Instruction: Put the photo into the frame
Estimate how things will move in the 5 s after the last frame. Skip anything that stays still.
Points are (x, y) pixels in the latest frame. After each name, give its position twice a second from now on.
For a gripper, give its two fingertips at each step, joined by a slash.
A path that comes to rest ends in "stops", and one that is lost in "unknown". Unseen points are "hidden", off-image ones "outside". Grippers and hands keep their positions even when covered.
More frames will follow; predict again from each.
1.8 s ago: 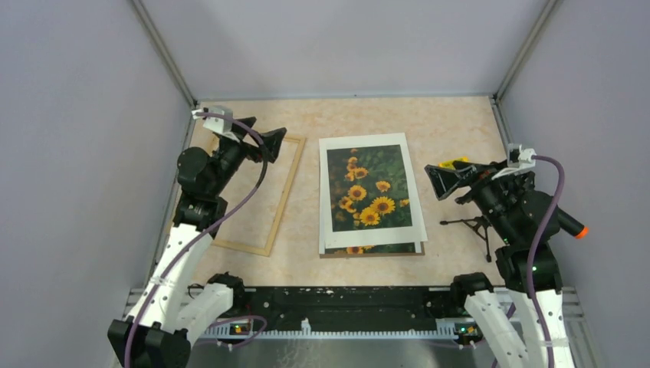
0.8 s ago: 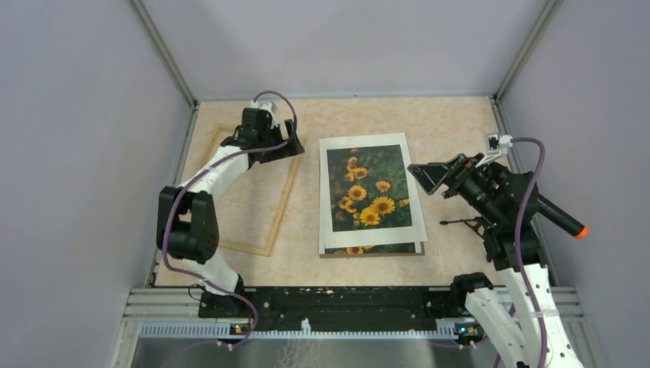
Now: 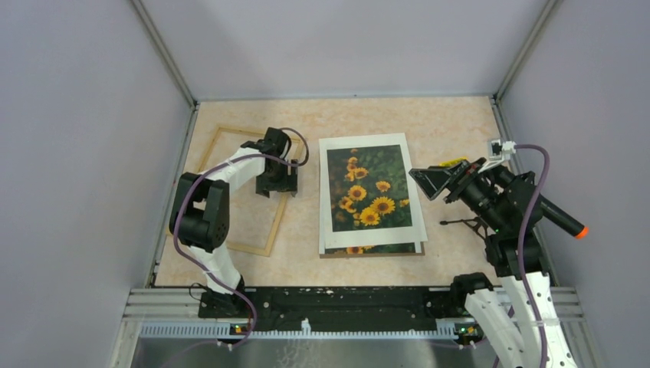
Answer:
robot's left gripper: (270, 196)/(293, 195) (279, 194)/(292, 193) (283, 193)/(291, 192) (285, 192)/(290, 192) (284, 191)/(288, 192) (282, 195)/(285, 196) (283, 181)/(310, 184) (310, 237)/(330, 234) (314, 237)/(332, 232) stops
robot's right gripper: (412, 167)/(430, 165) (410, 170)/(426, 170) (410, 172)/(425, 170) (406, 171)/(422, 172) (403, 174)/(419, 175) (397, 176)/(413, 179) (382, 190)/(404, 191) (376, 213)/(401, 212) (401, 222)/(424, 229) (401, 228)/(421, 236) (392, 230)/(410, 237)

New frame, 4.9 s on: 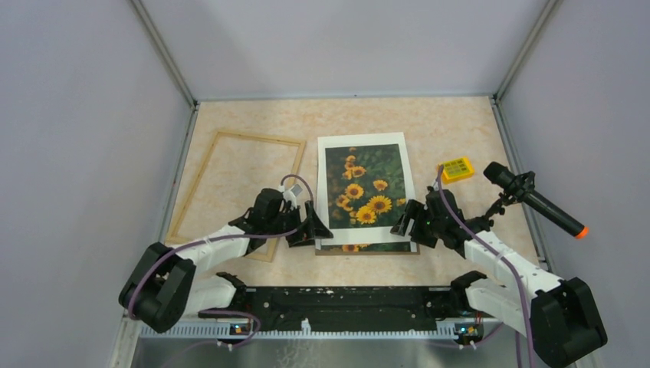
robot's left gripper: (316, 241)/(332, 234) (318, 233)/(333, 226) (315, 240)/(331, 231) (314, 249)/(332, 242) (317, 253)/(335, 246) (312, 255)/(330, 247) (303, 251)/(324, 246) (304, 253)/(325, 249) (306, 254)/(327, 249) (309, 253)/(328, 249) (308, 237)/(331, 237)
robot's right gripper: (393, 230)/(411, 237) (390, 230)/(408, 238) (396, 232)/(414, 240) (403, 236)/(423, 243) (399, 234)/(419, 241) (395, 235)/(413, 241) (389, 237)/(405, 243) (386, 230)/(400, 236) (385, 229)/(396, 237) (396, 234)/(399, 236) (405, 206)/(405, 206)

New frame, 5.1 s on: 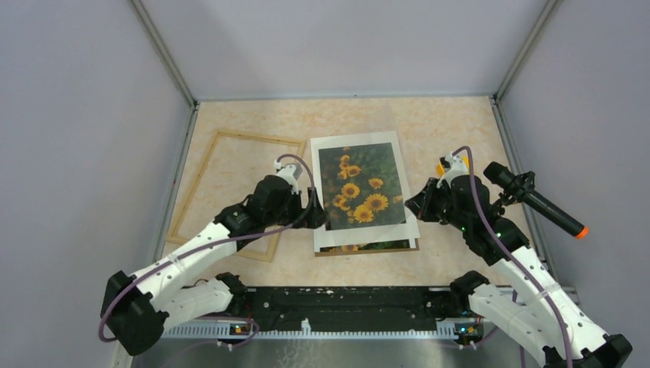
wooden picture frame: (240, 193) (243, 193) (262, 194) (274, 196) stops
sunflower photo with white mat: (361, 191) (361, 191) (363, 191) (376, 190) stops
clear plastic sheet: (360, 180) (360, 180) (364, 180) (372, 175) (368, 145) (356, 163) (345, 183) (336, 196) (334, 197) (332, 198) (322, 197)
robot's left gripper: (302, 217)/(327, 217) (268, 209)/(293, 201) (303, 211)/(325, 203) (316, 209)/(338, 204) (287, 174)/(309, 171) (266, 166)/(290, 168) (268, 176)/(292, 172) (281, 215)/(304, 207) (283, 236)/(305, 222) (279, 227)/(302, 215) (272, 226)/(296, 217)
robot's right gripper: (407, 201)/(407, 201) (408, 196)/(408, 196) (413, 191)/(413, 191) (421, 169)/(421, 169) (392, 130)/(392, 130) (327, 89)/(327, 89) (363, 165)/(363, 165) (385, 189)/(385, 189) (379, 202)/(385, 203) (371, 227)/(384, 226) (362, 215)/(373, 217)

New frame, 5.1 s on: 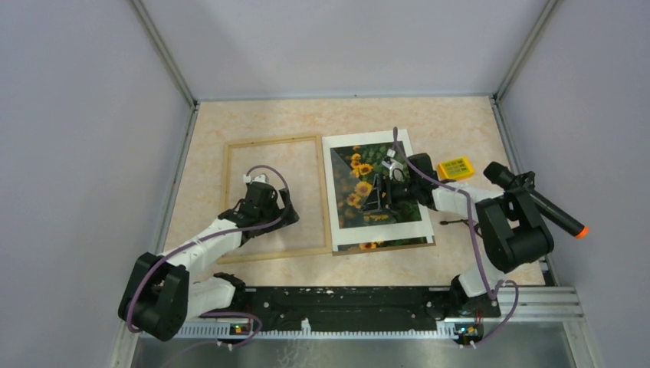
wooden picture frame: (274, 196) (274, 196) (274, 196) (274, 196) (277, 196) (282, 197) (288, 197) stops
sunflower photo with white mat: (376, 190) (376, 190) (376, 190) (376, 190) (378, 190) (383, 190) (387, 188) stops
clear plastic sheet: (319, 197) (315, 195) (315, 195) (298, 195) (291, 195) stops
robot's left gripper: (272, 226)/(296, 216) (272, 223)/(296, 215) (269, 209)/(293, 200) (212, 193)/(228, 171) (220, 206)/(233, 185) (229, 208)/(241, 187) (233, 209)/(245, 189) stops
robot's right gripper: (360, 210)/(370, 212) (352, 193)/(357, 195) (356, 198)/(356, 198) (335, 194)/(335, 194) (325, 187)/(325, 187) (321, 179)/(321, 179) (324, 183)/(325, 183) (332, 192)/(336, 196) (332, 190)/(334, 192) (332, 191)/(334, 192) (327, 179)/(328, 180)

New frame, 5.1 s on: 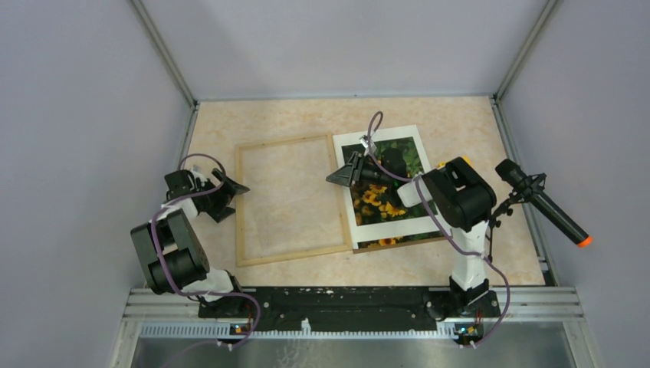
robot's right gripper: (327, 177)/(329, 178) (327, 170)/(327, 170) (326, 183)/(329, 188) (324, 194)/(324, 194) (329, 196)/(329, 196) (329, 201)/(329, 201) (325, 198)/(325, 198) (326, 193)/(326, 193) (324, 195)/(325, 196) (315, 200)/(319, 204) (315, 195)/(315, 195)

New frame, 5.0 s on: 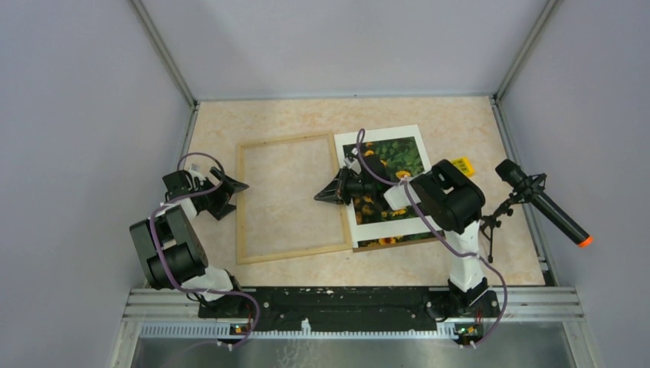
robot's right gripper: (315, 196)/(315, 196) (316, 188)/(316, 188) (314, 188)/(314, 188) (315, 194)/(320, 198) (311, 182)/(315, 185) (317, 190)/(317, 190) (314, 186)/(314, 186) (311, 184)/(311, 184) stops

